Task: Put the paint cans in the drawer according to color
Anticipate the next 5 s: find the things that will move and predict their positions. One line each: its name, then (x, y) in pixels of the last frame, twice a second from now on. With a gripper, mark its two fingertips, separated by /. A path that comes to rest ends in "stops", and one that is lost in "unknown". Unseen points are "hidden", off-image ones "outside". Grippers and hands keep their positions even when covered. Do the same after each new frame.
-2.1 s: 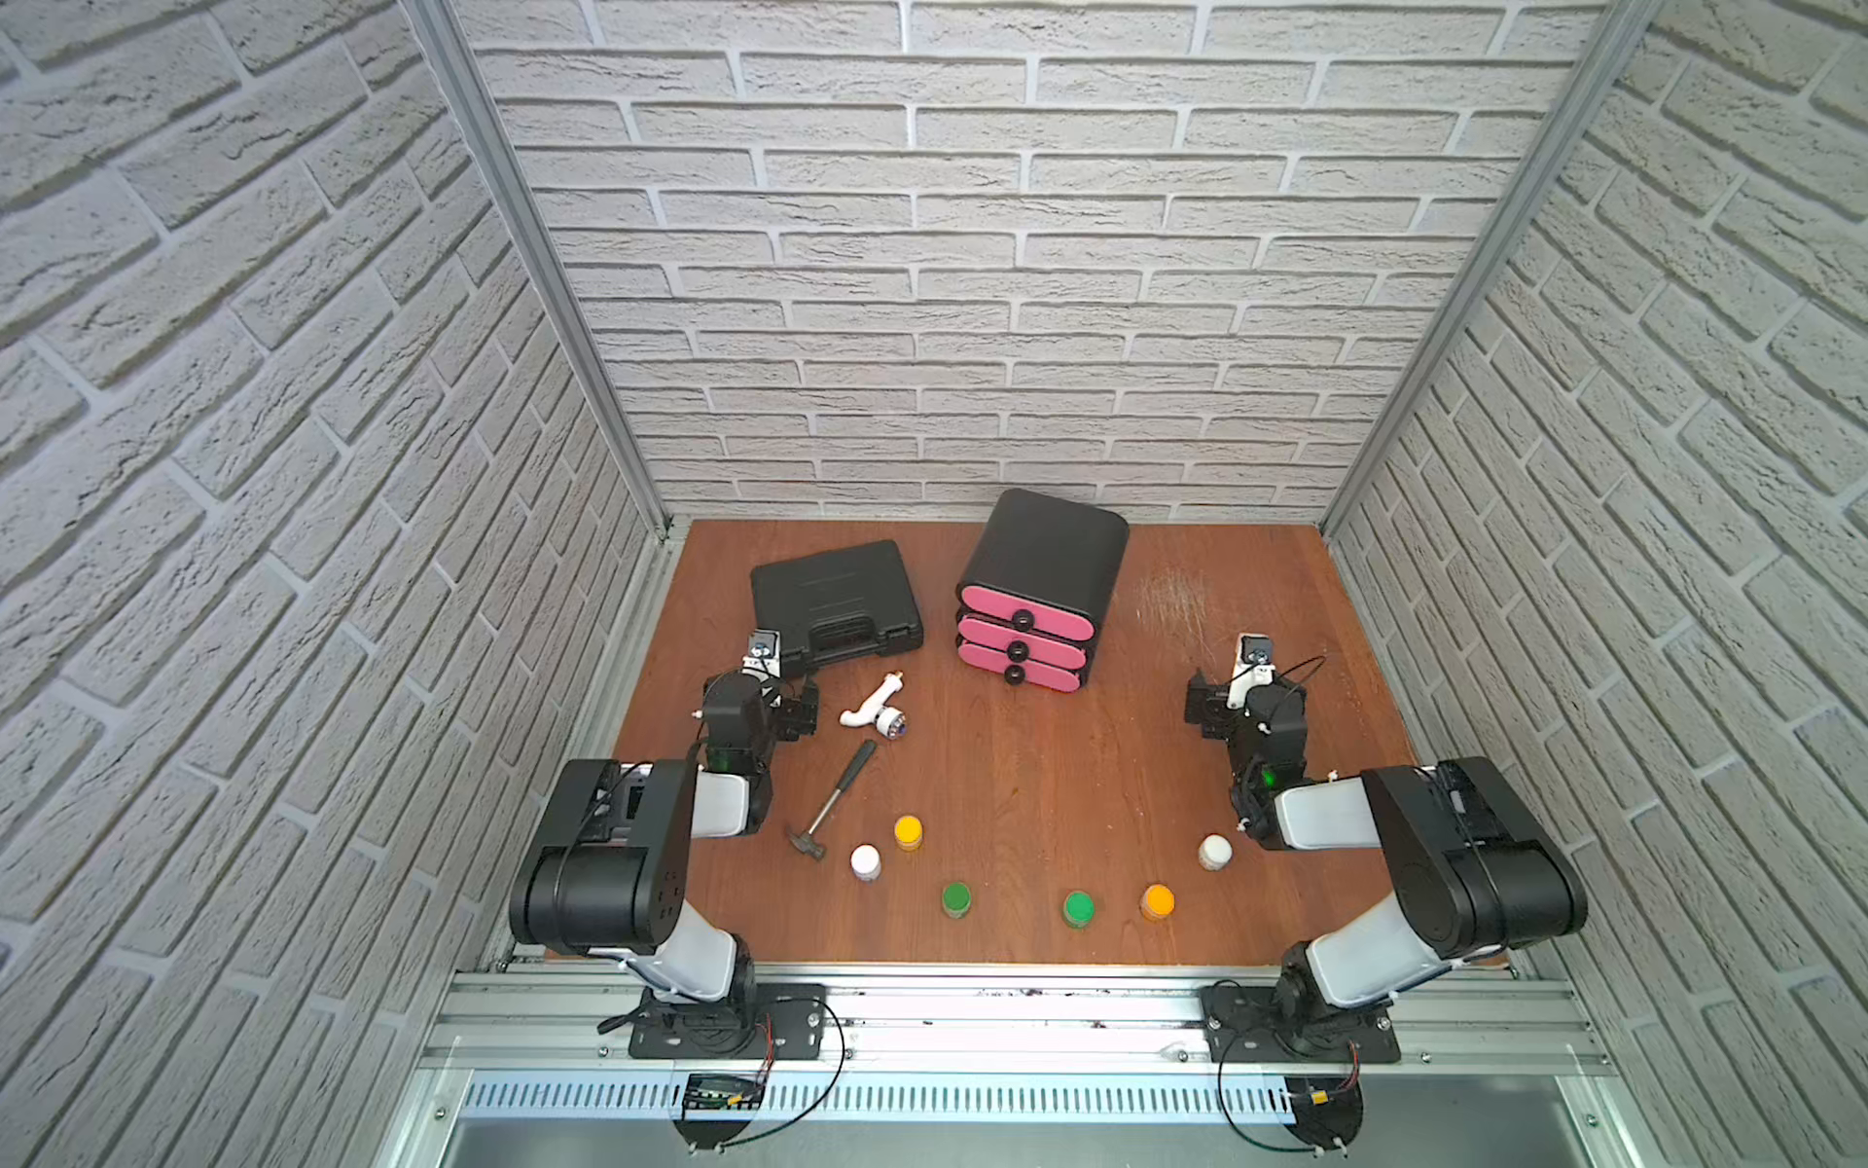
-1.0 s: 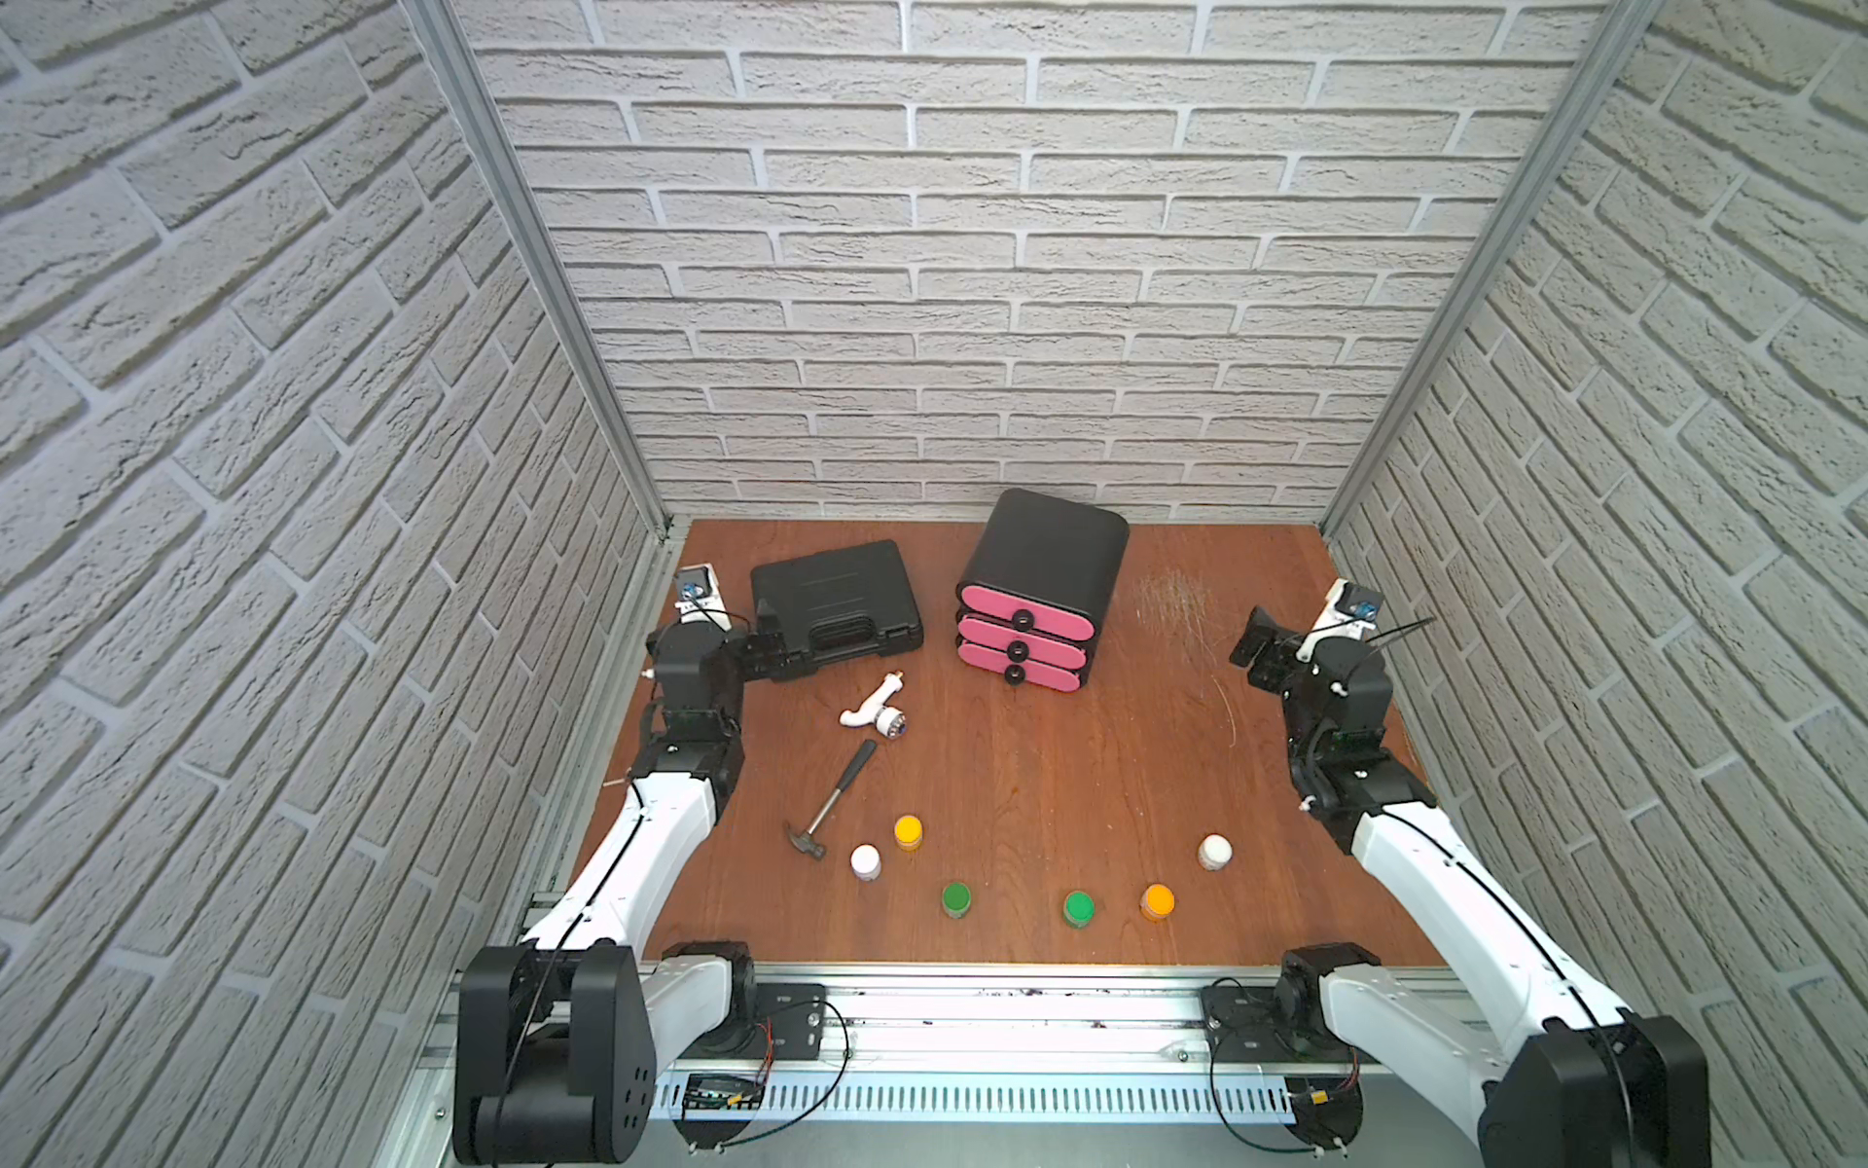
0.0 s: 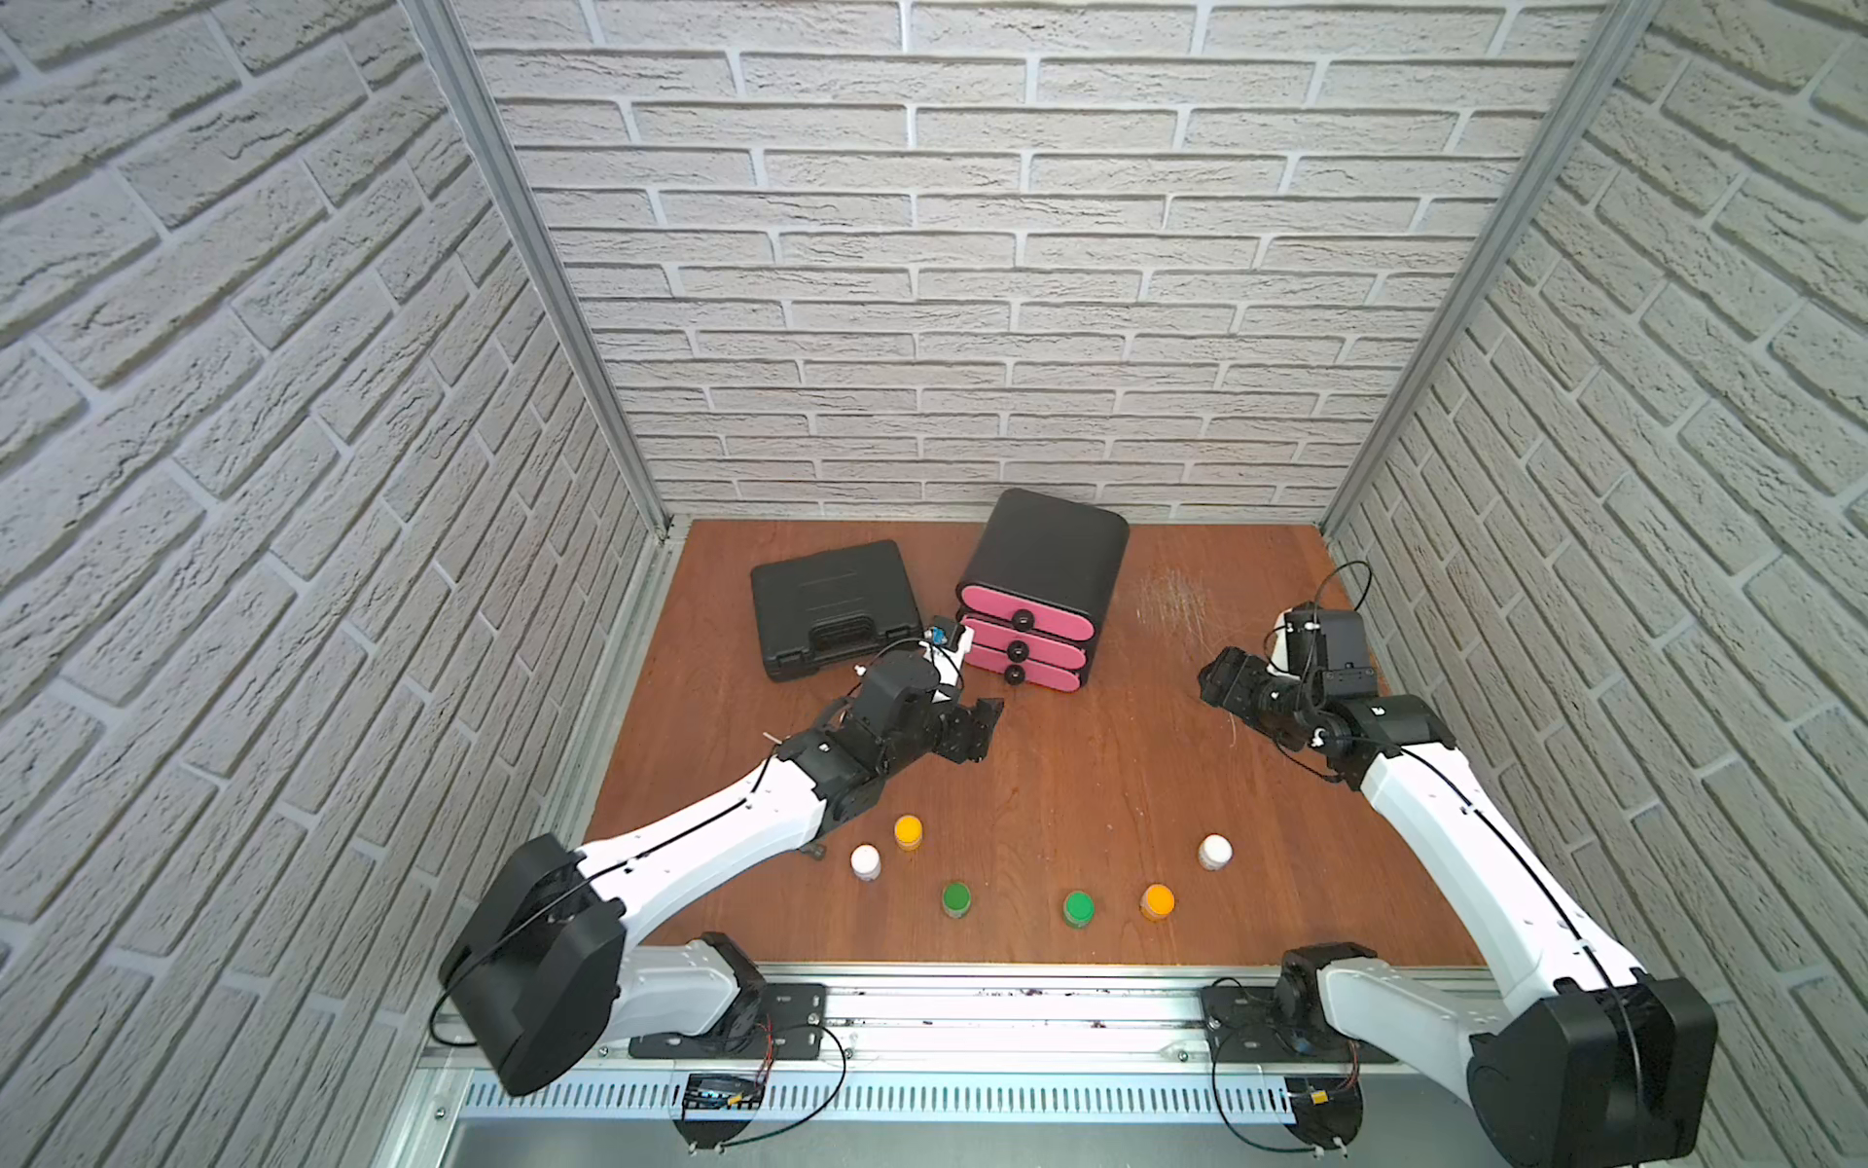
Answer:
robot's left gripper: (948, 685)/(1002, 700) (1000, 646)/(1039, 673) (1006, 610)/(1036, 625) (1010, 610)/(1034, 622) (1012, 610)/(1033, 620) (1004, 624)/(1025, 635) (1002, 644)/(1022, 655) (985, 629)/(1035, 656) (898, 659)/(959, 685) (842, 761)/(899, 766) (873, 807)/(926, 813)
robot's right gripper: (1200, 674)/(1250, 703) (1202, 664)/(1250, 695) (1203, 657)/(1251, 688) (1201, 650)/(1249, 679) (1203, 648)/(1251, 678) (1204, 648)/(1252, 678) (1203, 652)/(1252, 683) (1207, 651)/(1259, 683) (1157, 654)/(1212, 668) (1086, 772)/(1138, 762) (1127, 800)/(1185, 810)

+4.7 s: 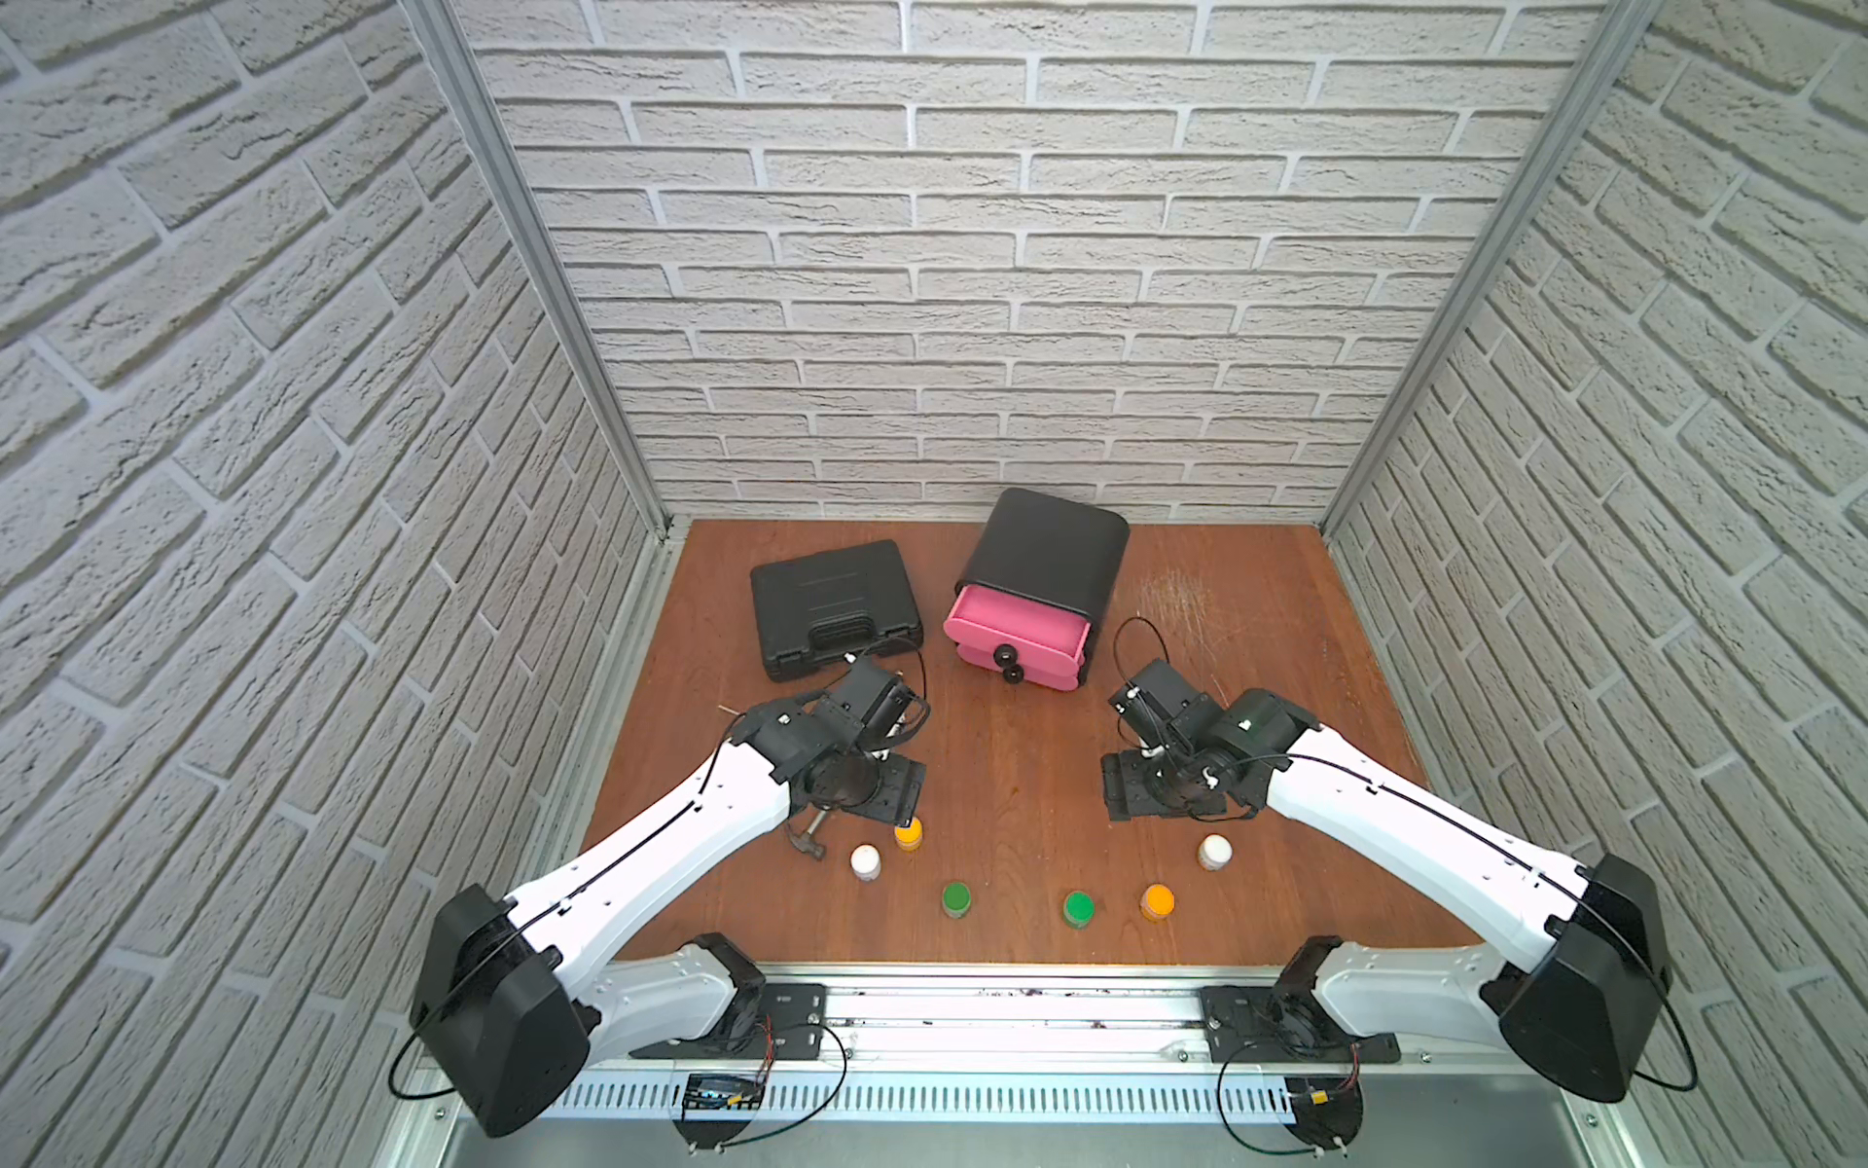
yellow paint can: (908, 832) (908, 832) (908, 832) (908, 832) hidden hidden hidden hidden hidden hidden (995, 619)
robot's left gripper: (856, 790)/(915, 797) (887, 815)/(932, 821) (893, 825)/(929, 832) (902, 835)/(926, 841) (907, 752)/(932, 761) (950, 616)/(973, 629) (980, 600)/(1002, 612) (987, 604)/(1009, 615) (983, 605)/(1011, 619) (982, 581)/(1028, 599) (884, 629)/(929, 616)
robot's right gripper: (1110, 797)/(1171, 796) (1123, 795)/(1182, 806) (1127, 787)/(1185, 800) (1129, 784)/(1187, 798) (1138, 776)/(1196, 791) (1148, 773)/(1206, 788) (1153, 773)/(1211, 789) (1156, 776)/(1214, 791) (1157, 776)/(1216, 792) (1161, 775)/(1221, 787) (1158, 847)/(1220, 850)

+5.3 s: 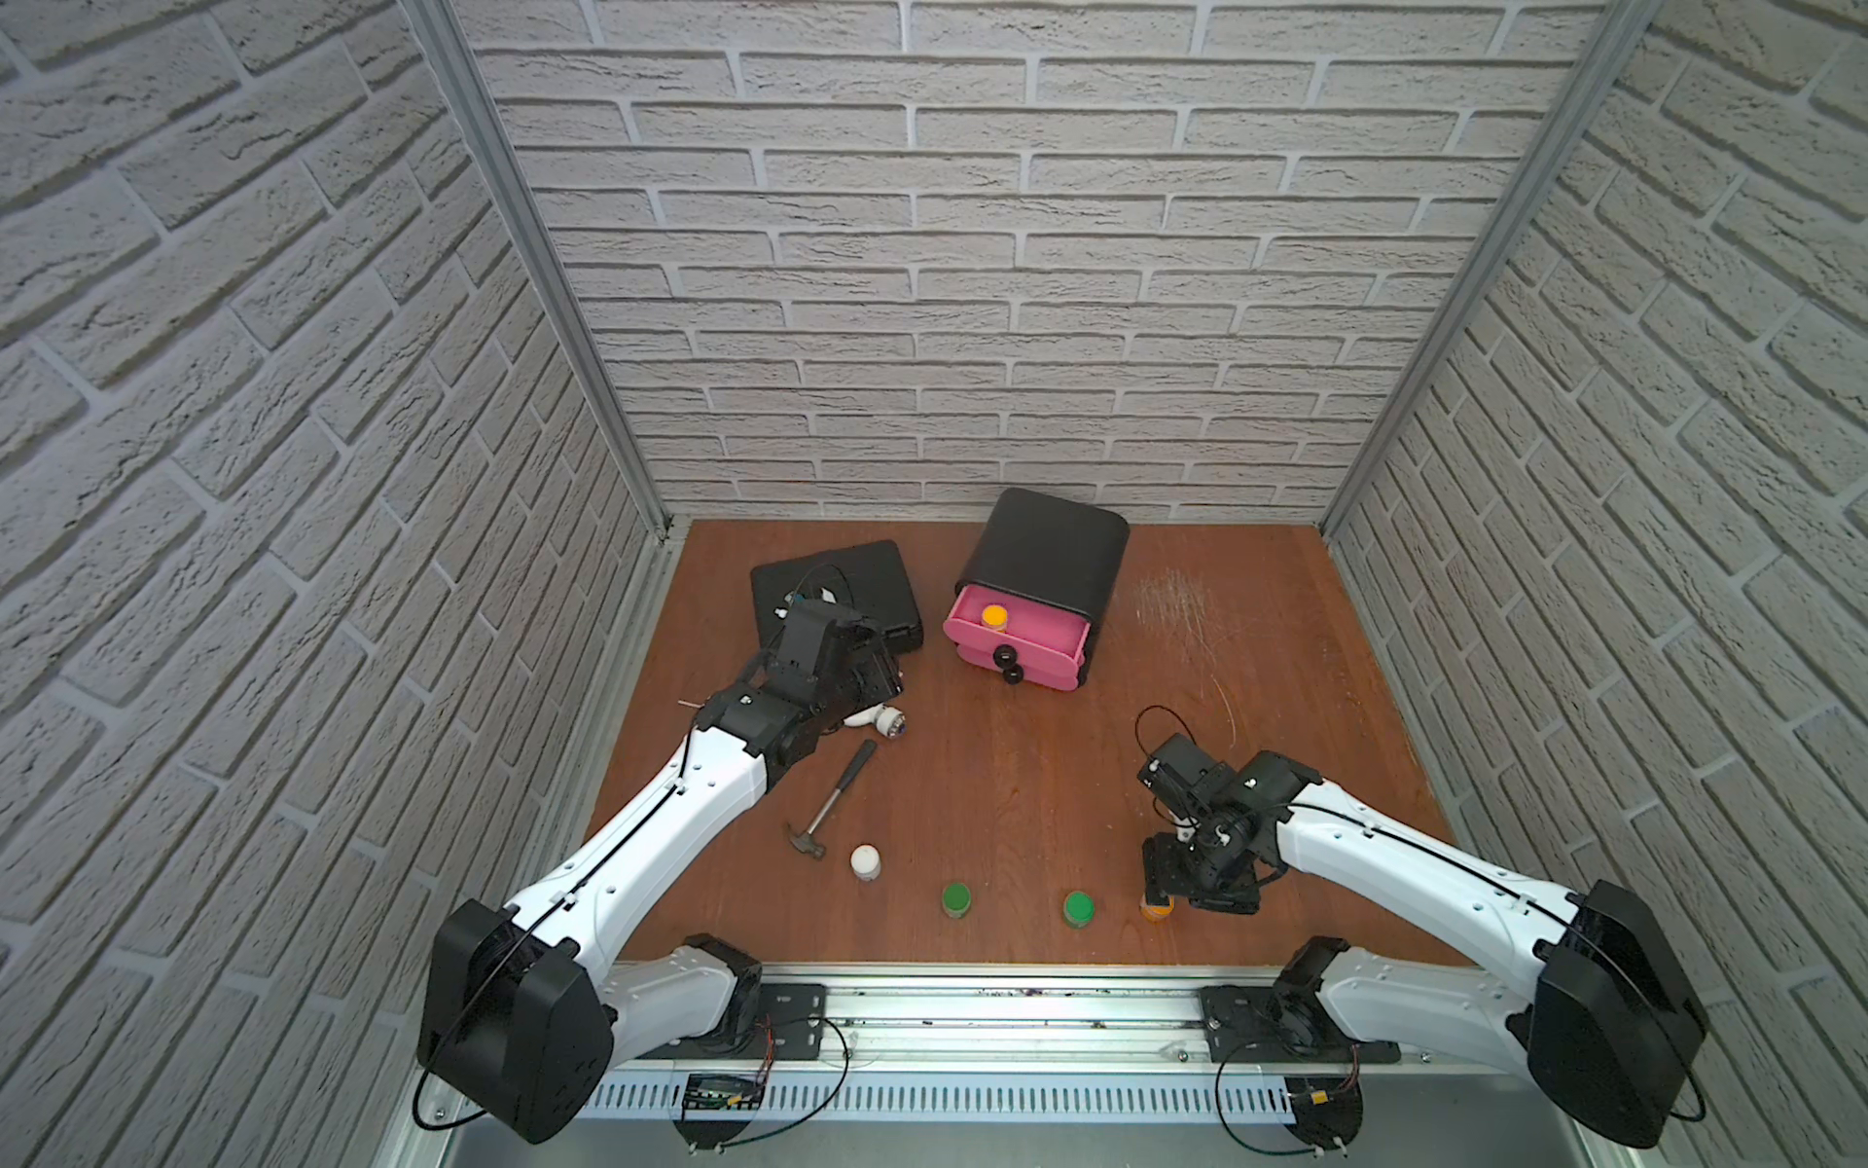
orange-yellow paint can: (1159, 899) (1159, 899) (1155, 879) (1147, 832) (1120, 707) (1072, 637) (1062, 637) (1062, 639) (1061, 637) stops
robot's left gripper: (856, 680)/(894, 657) (861, 678)/(896, 653) (863, 677)/(897, 653) (864, 681)/(898, 657) (869, 701)/(901, 676) (886, 699)/(916, 676) (893, 702)/(922, 679) (912, 688)/(941, 667) (975, 661)/(1001, 645) (993, 654)/(1016, 641) (997, 641)/(1016, 630)
robot's right gripper: (1150, 899)/(1205, 906) (1138, 897)/(1180, 902) (1148, 901)/(1173, 903) (1136, 835)/(1161, 833) (1106, 699)/(1131, 695) (1061, 635)/(1084, 631) (1047, 637)/(1070, 633) (1047, 637)/(1072, 632) (1049, 629)/(1084, 623) (1141, 630)/(1180, 630) (1193, 739)/(1230, 748)

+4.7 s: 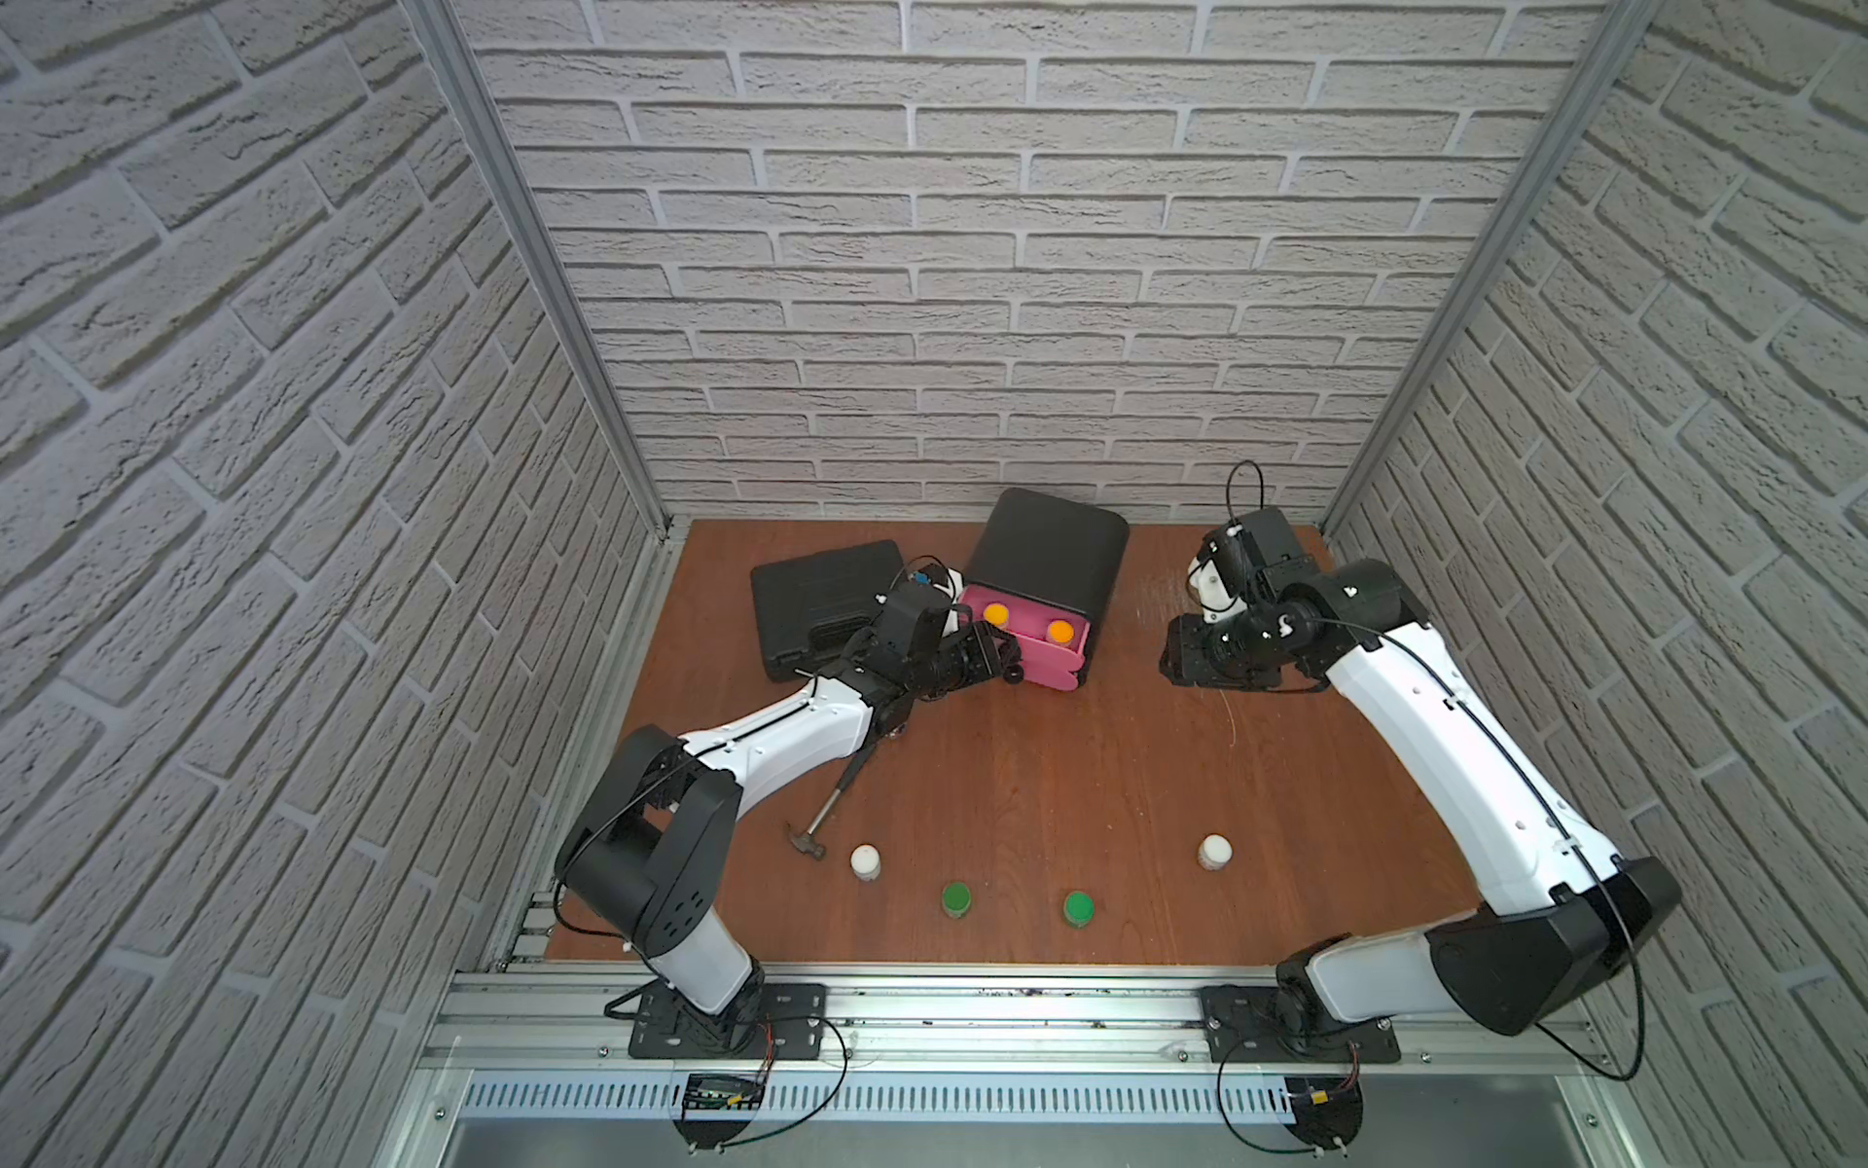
robot's left gripper: (993, 651)/(1013, 640) (1001, 629)/(1020, 619) (1005, 615)/(1022, 605) (1010, 609)/(1025, 601) (978, 649)/(1005, 639) (1003, 655)/(1035, 661) (999, 643)/(1026, 649) (1010, 638)/(1035, 644) (1011, 641)/(1033, 647) (1010, 645)/(1030, 651) (1003, 664)/(1023, 671)
robot's right gripper: (1165, 669)/(1203, 673) (1199, 751)/(1236, 762) (1201, 752)/(1238, 765) (1203, 750)/(1240, 764) (1203, 755)/(1240, 768) (1197, 756)/(1234, 769) (1200, 755)/(1236, 768) (1205, 753)/(1242, 767) (1208, 754)/(1245, 768) (1210, 754)/(1246, 768) (1200, 781)/(1250, 799)

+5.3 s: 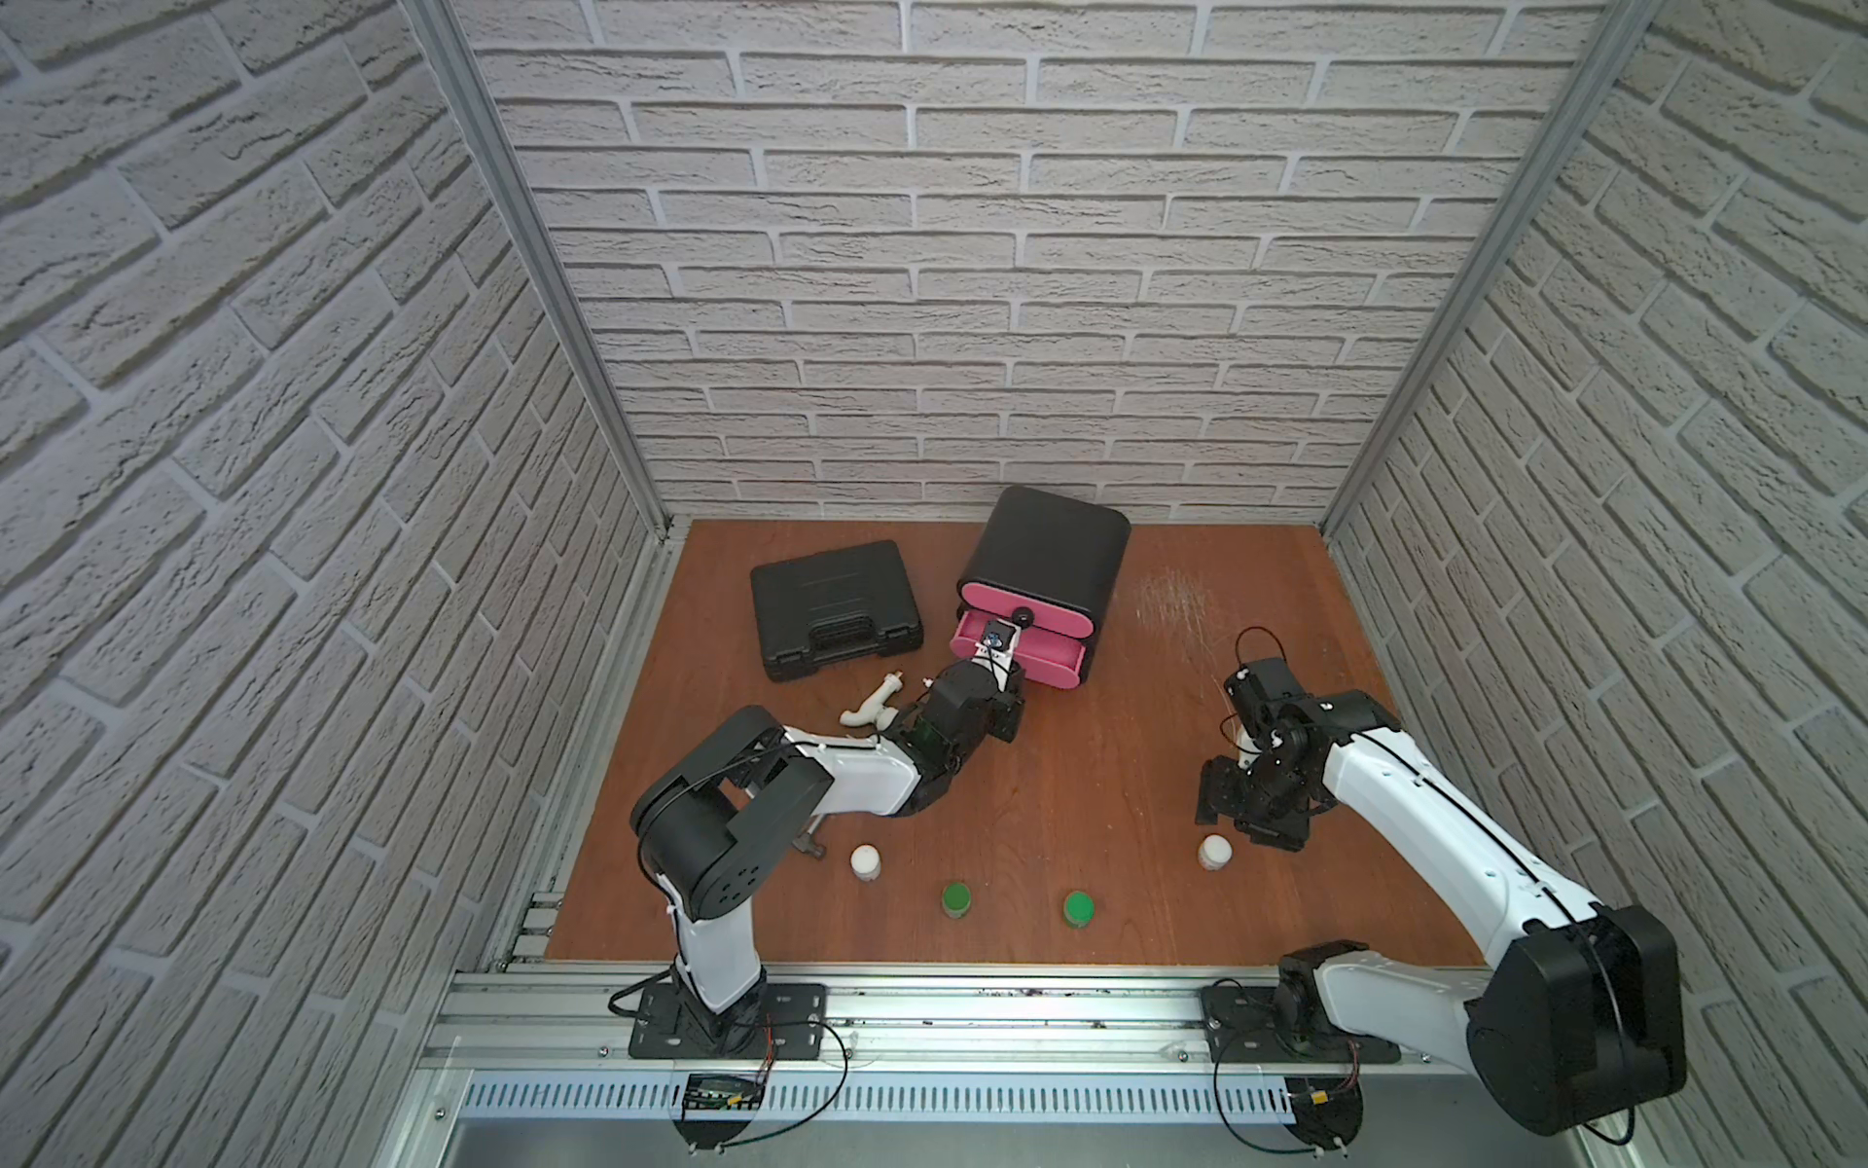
white paint can: (1214, 853) (1214, 853) (1214, 853) (1214, 853) (1215, 829) (1184, 746) (1121, 672) (1084, 666) (1048, 660) (1045, 671) (1042, 680)
robot's right gripper: (1200, 820)/(1251, 838) (1192, 832)/(1238, 850) (1199, 839)/(1238, 855) (1200, 847)/(1232, 860) (1207, 845)/(1233, 856) (1184, 732)/(1210, 740) (1083, 656)/(1108, 657) (1038, 661)/(1062, 660) (1037, 661)/(1060, 661) (1029, 661)/(1069, 659) (1069, 633)/(1116, 633)

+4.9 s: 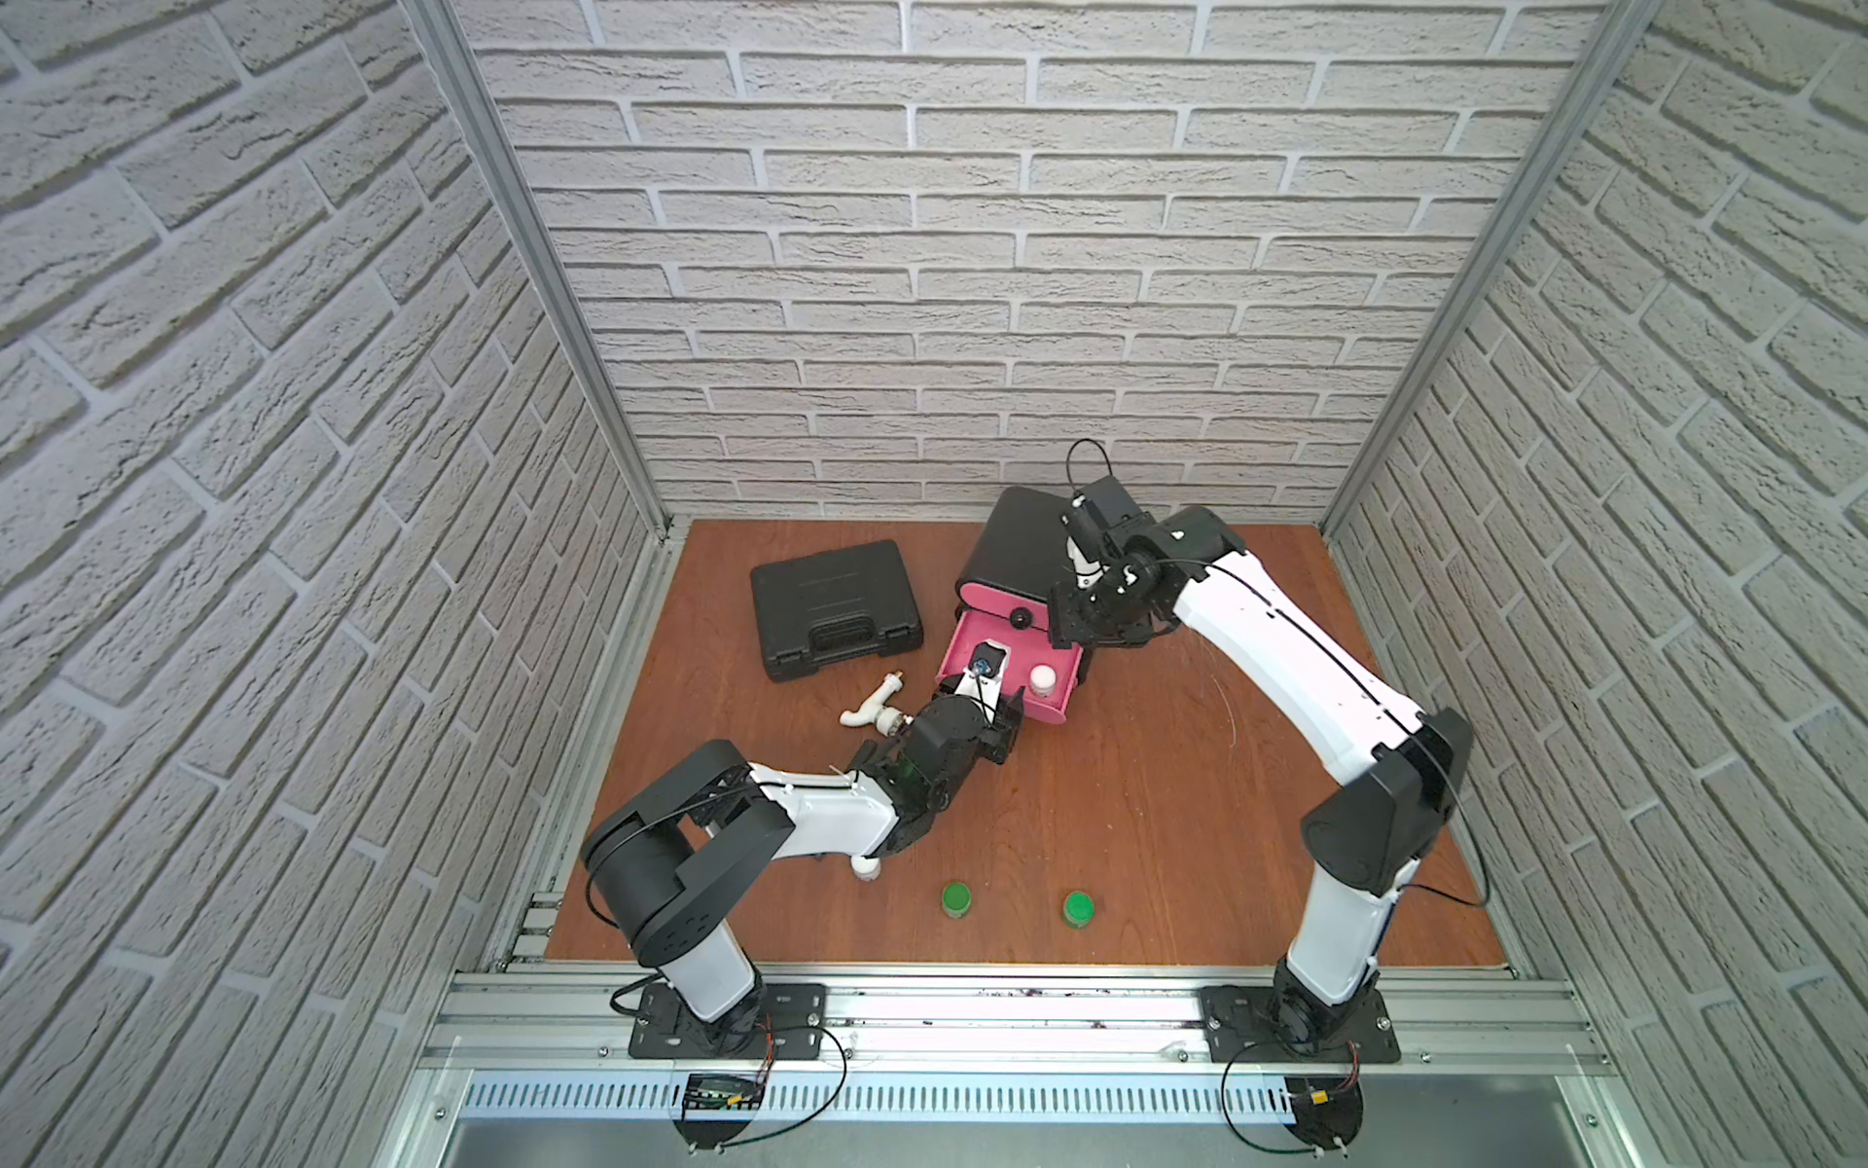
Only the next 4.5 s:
white paint can: (864, 861) (864, 861) (864, 861) hidden hidden (867, 861) hidden hidden hidden (984, 666)
robot's left gripper: (983, 675)/(1023, 689) (956, 675)/(1004, 694) (814, 788)/(868, 782) (846, 868)/(891, 863) (851, 871)/(896, 869) (859, 865)/(887, 863) (859, 825)/(886, 825) (917, 684)/(944, 687) (971, 643)/(995, 648) (974, 650)/(1003, 656)
robot's right gripper: (1053, 637)/(1098, 637) (1113, 672)/(1160, 673) (1129, 706)/(1175, 711) (1132, 736)/(1176, 745) (1140, 740)/(1184, 752) (1140, 739)/(1183, 751) (1143, 738)/(1187, 750) (1155, 736)/(1198, 750) (1166, 737)/(1209, 752) (1174, 735)/(1218, 750)

